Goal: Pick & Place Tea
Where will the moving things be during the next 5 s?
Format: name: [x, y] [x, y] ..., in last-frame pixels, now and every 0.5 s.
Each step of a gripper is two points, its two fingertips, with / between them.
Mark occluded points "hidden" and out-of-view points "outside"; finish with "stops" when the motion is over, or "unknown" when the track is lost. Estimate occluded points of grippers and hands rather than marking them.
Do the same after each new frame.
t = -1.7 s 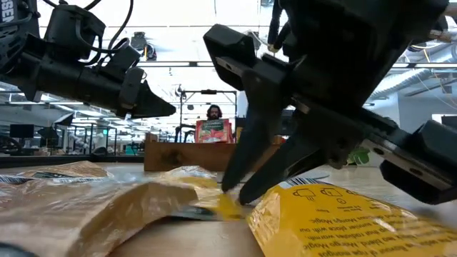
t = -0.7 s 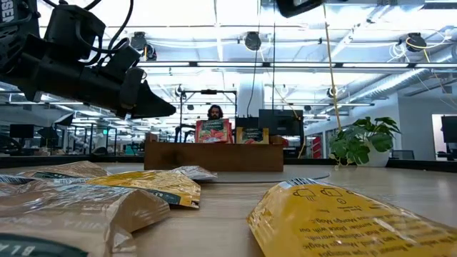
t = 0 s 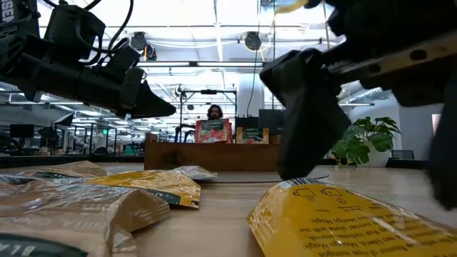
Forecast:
yellow mango tea packet: [346, 224] [363, 141] [379, 58] hidden hidden [253, 19] [246, 33] [247, 39] [247, 38] [247, 37] [209, 12]
robot's left gripper: [175, 112]/[178, 110] [175, 112]/[178, 110] [175, 112]/[178, 110] [175, 112]/[178, 110] [181, 99]/[186, 94] [192, 90]/[195, 86] [233, 48]/[230, 61] [233, 17]/[228, 30] [241, 16]/[236, 27] [238, 2]/[238, 2] outside
robot's right gripper: [436, 194]/[291, 178] outside/[317, 256] [353, 178]/[349, 178] outside outside [243, 15]/[242, 16] [236, 46]/[236, 47] [239, 45]/[238, 46] [241, 41]/[240, 42] [233, 48]/[231, 49] [216, 69]/[213, 71]

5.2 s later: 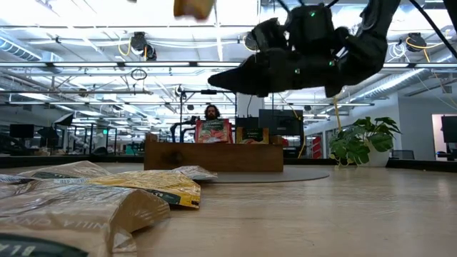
yellow mango tea packet: [194, 2] [192, 41] [194, 44] [193, 44] [202, 87] [223, 106] [243, 126] [252, 135] [252, 138] [252, 141] [252, 142]
robot's left gripper: outside [185, 22]/[185, 22] [188, 24]/[188, 24] [188, 24]/[188, 24] outside [166, 10]/[167, 3] [167, 13]/[169, 6] [167, 14]/[169, 7] [167, 14]/[169, 7] [167, 20]/[165, 12] [167, 20]/[165, 12]
robot's right gripper: [207, 80]/[206, 81] [210, 50]/[213, 55] [200, 31]/[200, 41] [200, 37]/[200, 38] [206, 81]/[206, 81] [254, 106]/[254, 106] [251, 128]/[251, 128] [254, 133]/[254, 133] [248, 122]/[251, 122] [241, 98]/[241, 101] [250, 125]/[250, 125]

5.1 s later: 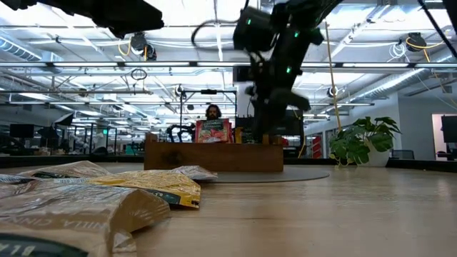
yellow mango tea packet: [144, 188] [144, 188] [144, 188] [144, 188] [144, 188] [144, 188] [144, 188] [141, 187] [138, 184] [123, 174] [111, 173]
robot's left gripper: [166, 23]/[164, 15] [165, 31]/[162, 25] [165, 31]/[162, 25] [165, 32]/[163, 25] [165, 33]/[162, 27] [166, 40]/[165, 34] [166, 47]/[167, 40] [165, 51]/[165, 45] [165, 52]/[165, 45] [164, 58]/[164, 50] [127, 108]/[109, 98]
robot's right gripper: [253, 137]/[253, 137] [252, 152]/[252, 152] [252, 161]/[252, 161] [242, 142]/[242, 142] [231, 78]/[228, 78] [217, 152]/[182, 116] [201, 205]/[170, 164] [234, 220]/[205, 185] [211, 218]/[180, 181] [152, 139]/[147, 115] [266, 67]/[253, 69]

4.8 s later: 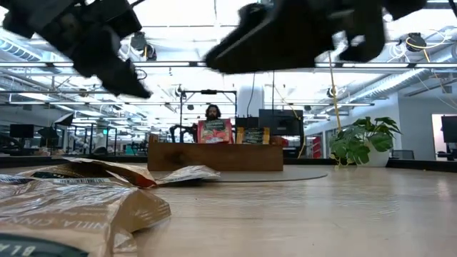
yellow mango tea packet: [111, 173] [111, 173] [112, 173] [114, 173] [116, 173] [127, 163] [139, 153] [149, 137] [155, 106] [180, 101] [196, 99]
tan cinnamon apple tea packet: [188, 175] [188, 175] [188, 175] [188, 175] [188, 175] [196, 175] [204, 176] [210, 176] stops
brown vanilla cinnamon tea packet: [68, 221] [68, 221] [68, 221] [68, 221] [68, 221] [70, 223] [73, 224] [76, 226] [79, 233] stops
robot's left gripper: [152, 95]/[145, 85] [63, 34]/outside [45, 124]/outside [71, 132]/[35, 155] [86, 144]/[58, 166] [98, 144]/[72, 167] [109, 147]/[86, 169] [102, 167]/[102, 167] [140, 87]/[140, 87] [165, 96]/[165, 96] [168, 98]/[168, 98]
robot's right gripper: [211, 73]/[202, 68] [306, 87]/[295, 93] [309, 88]/[304, 92] [309, 83]/[303, 87] [309, 82]/[303, 87] [309, 82]/[303, 87] [309, 83]/[303, 88] [310, 90]/[304, 94] [303, 77]/[298, 84] [224, 84]/[226, 89] [205, 73]/[206, 82]

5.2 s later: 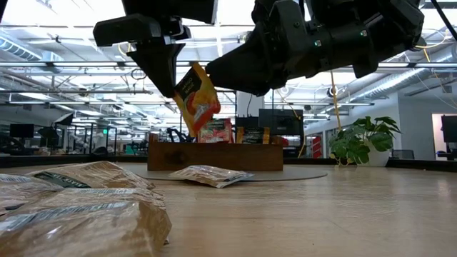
yellow mango tea packet: [196, 99] [204, 98] [213, 98] [249, 101] [251, 127] [252, 134] [252, 134] [251, 136] [251, 143] stops
robot's left gripper: [169, 99]/[169, 99] [172, 99]/[172, 99] [179, 98]/[178, 98] [184, 43]/[184, 44] [185, 53]/[185, 54] [182, 56]/[182, 57] [182, 56]/[182, 57] [181, 57]/[181, 58] [171, 74]/[170, 76] [148, 114]/[148, 115] [169, 123]/[168, 124]
robot's right gripper: [204, 72]/[205, 81] [201, 78]/[202, 86] [204, 90]/[204, 90] [245, 92]/[245, 92] [239, 124]/[239, 124] [240, 131]/[241, 131] [240, 101]/[246, 99] [242, 109]/[243, 109] [243, 106]/[244, 106] [259, 119]/[256, 121] [261, 146]/[247, 136]

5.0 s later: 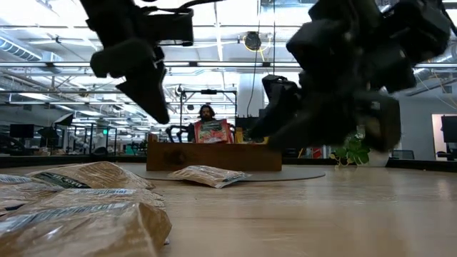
tan cinnamon apple tea packet: [208, 176] [196, 170] [184, 163] [178, 172] [177, 174] [178, 174] [183, 175] [180, 103] [188, 27] [199, 10] [201, 11]
robot's left gripper: [169, 123]/[168, 124] [174, 122]/[173, 123] [173, 123]/[173, 123] [175, 122]/[174, 122] [166, 132]/[168, 130] [163, 167]/[171, 161] [159, 183]/[164, 181] [162, 140]/[162, 140] [172, 4]/[172, 3] [187, 40]/[187, 40] [189, 47]/[188, 46]
robot's right gripper: [261, 146]/[247, 136] [244, 187]/[229, 167] [224, 160]/[214, 140] [193, 115]/[190, 97] [220, 135]/[217, 120] [224, 130]/[222, 118] [225, 131]/[223, 118] [230, 126]/[227, 112] [235, 57]/[225, 42] [231, 11]/outside [224, 4]/[224, 4]

